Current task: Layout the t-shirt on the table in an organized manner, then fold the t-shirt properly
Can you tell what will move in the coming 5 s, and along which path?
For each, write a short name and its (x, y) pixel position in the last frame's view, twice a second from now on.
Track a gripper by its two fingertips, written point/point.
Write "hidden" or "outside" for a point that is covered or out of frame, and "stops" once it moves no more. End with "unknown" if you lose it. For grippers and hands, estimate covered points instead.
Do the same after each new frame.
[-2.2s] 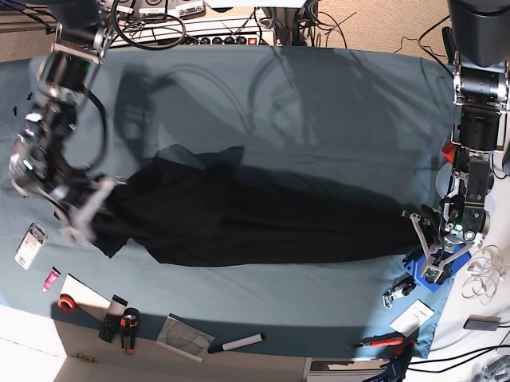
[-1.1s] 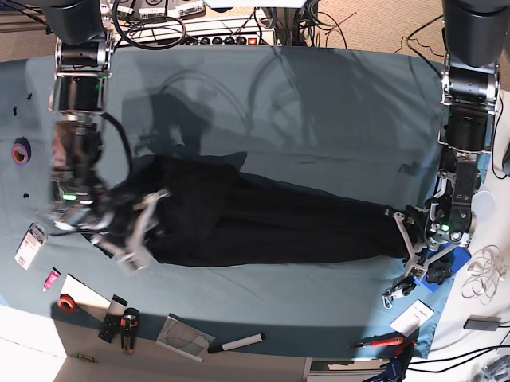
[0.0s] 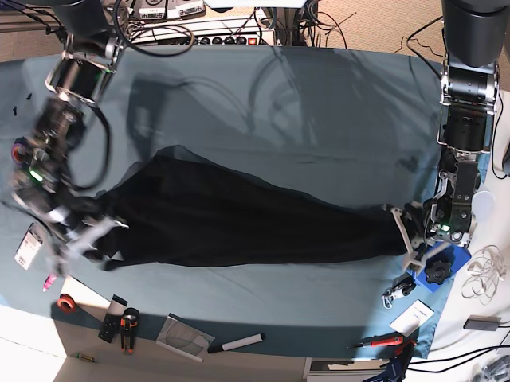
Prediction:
black t-shirt: (231, 221) (231, 219) (235, 209) (240, 199) (238, 204) (241, 201) (243, 199) (246, 198) (250, 197) (251, 197) (256, 186)
robot's left gripper: (407, 229)/(406, 228) (387, 195)/(385, 195) (439, 172)/(437, 171) (463, 169)/(461, 169) (479, 226)/(478, 226) (467, 180)/(466, 180) (468, 168)/(466, 168) stops
robot's right gripper: (104, 247)/(104, 247) (79, 197)/(79, 197) (88, 185)/(88, 185) (46, 190)/(46, 190) (44, 265)/(43, 265) (77, 223)/(68, 224) (123, 244)/(112, 245) (168, 238)/(158, 239) (166, 220)/(164, 220) (138, 232)/(137, 232) (138, 182)/(137, 182)

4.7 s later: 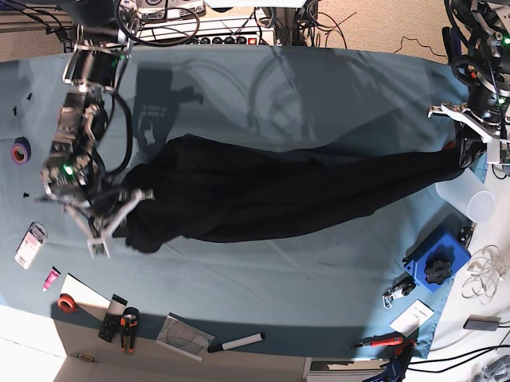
black t-shirt: (259, 190) (255, 185) (254, 189) (256, 189) (258, 189) (245, 198) (250, 196) (237, 227) (273, 253) (271, 250) (267, 242)
robot's left gripper: (467, 169)/(465, 169) (467, 169)/(465, 169) (467, 169)/(465, 169) (467, 169)/(465, 169) (467, 169)/(465, 169) (467, 169)/(465, 169) (444, 178)/(443, 178) (416, 277)/(414, 276) outside (409, 370)/(408, 370) (415, 240)/(414, 239)
robot's right gripper: (133, 212)/(132, 212) (145, 179)/(132, 182) (135, 215)/(121, 216) (160, 241)/(148, 240) (183, 216)/(182, 216) (160, 280)/(159, 280) (101, 254)/(100, 253) (49, 280)/(49, 279) outside (63, 359)/(63, 359) (120, 255)/(120, 255)

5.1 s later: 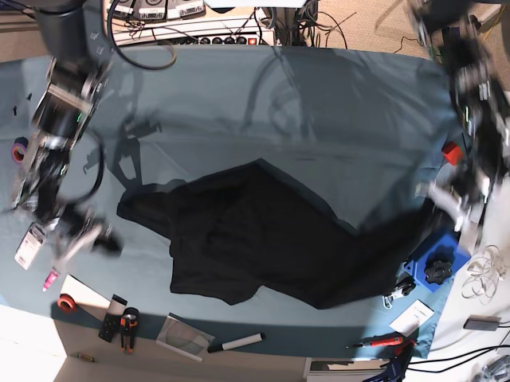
black t-shirt: (267, 241) (285, 235) (292, 234) (294, 233) (290, 228) (277, 211) (265, 195) (260, 193) stops
black-and-white marker: (237, 343) (237, 343) (237, 343) (237, 343) (236, 342) (234, 336) stops
robot's left gripper: (421, 227)/(420, 226) (434, 176)/(433, 176) (432, 168)/(431, 168) (432, 168)/(431, 168) (431, 169)/(430, 168) (431, 169)/(430, 169) (431, 170)/(430, 169) stops
robot's right gripper: (127, 239)/(127, 239) (188, 211)/(184, 210) (198, 248)/(189, 247) (216, 216)/(203, 217) (212, 195)/(209, 197) (173, 158)/(171, 159) (169, 176)/(155, 182) (108, 215)/(96, 211) (136, 206)/(120, 202) (127, 216)/(112, 209) (148, 222)/(135, 215)

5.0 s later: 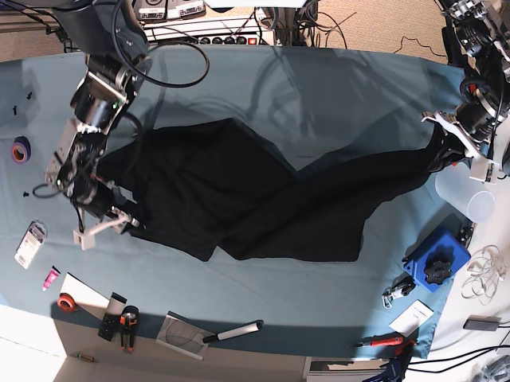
black t-shirt: (260, 193) (260, 193) (260, 193) (214, 209) (177, 236) (179, 302) (181, 341) (198, 316) (236, 262) (258, 209) (254, 193)
robot's left gripper: (429, 173)/(428, 172) (427, 172)/(425, 172) (424, 172)/(422, 171) (427, 191)/(426, 190) (378, 296)/(377, 296) outside outside (415, 350)/(414, 350) (445, 239)/(444, 239) (460, 150)/(459, 149) (481, 122)/(480, 122)
robot's right gripper: (148, 222)/(135, 215) (183, 229)/(168, 223) (164, 225)/(163, 224) (65, 310)/(64, 310) (51, 295)/(49, 294) outside outside (48, 357)/(47, 357) (58, 230)/(57, 230) (69, 145)/(68, 145) (47, 145)/(46, 145)

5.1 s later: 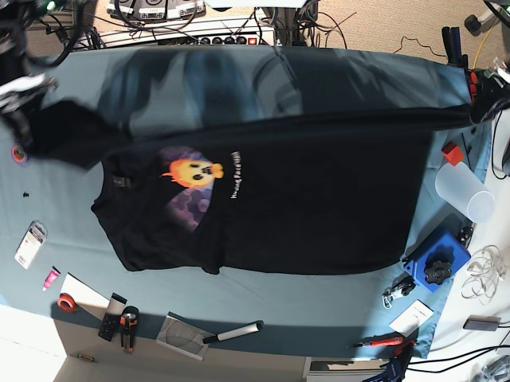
black t-shirt: (253, 190) (235, 191) (217, 192) (217, 192) (217, 191) (220, 191) (237, 194) (248, 196) (249, 197) stops
robot's left gripper: (483, 126)/(483, 126) (502, 186)/(501, 186) (404, 165)/(403, 165) (310, 148)/(309, 147) (278, 136)/(272, 118) (279, 162)/(276, 151) (341, 194)/(340, 194) (416, 215)/(415, 214) (434, 221)/(409, 215) (408, 170)/(383, 163) (399, 141)/(377, 142)
robot's right gripper: (36, 158)/(35, 158) (15, 235)/(14, 235) (74, 203)/(73, 203) (73, 190)/(72, 190) (62, 190)/(61, 190) (62, 190)/(61, 190) (69, 191)/(68, 191) (113, 158)/(112, 159) (123, 155)/(122, 156) stops

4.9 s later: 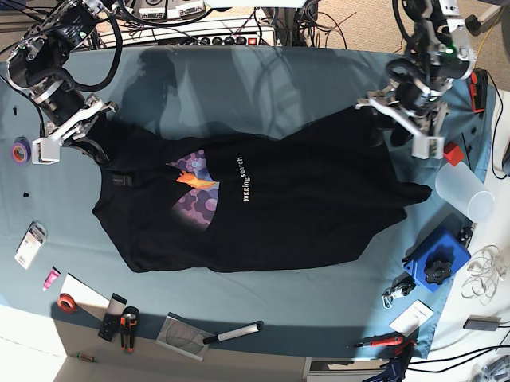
black t-shirt: (252, 198) (252, 198) (252, 199) (259, 194) (256, 196) (239, 208) (237, 231) (261, 247) (279, 237) (265, 220) (265, 220)
robot's left gripper: (395, 148)/(372, 148) (380, 118)/(364, 121) (358, 134)/(344, 138) (350, 132)/(349, 132) (418, 125)/(418, 125) (469, 149)/(468, 149) outside outside outside (432, 308)/(431, 307) (398, 318)/(397, 317)
robot's right gripper: (121, 156)/(120, 156) (121, 156)/(120, 156) (121, 156)/(120, 156) (118, 158)/(116, 159) (110, 153)/(109, 153) (67, 185)/(65, 185) (24, 293)/(23, 293) outside (43, 370)/(42, 371) (59, 297)/(58, 297) (80, 289)/(79, 289)

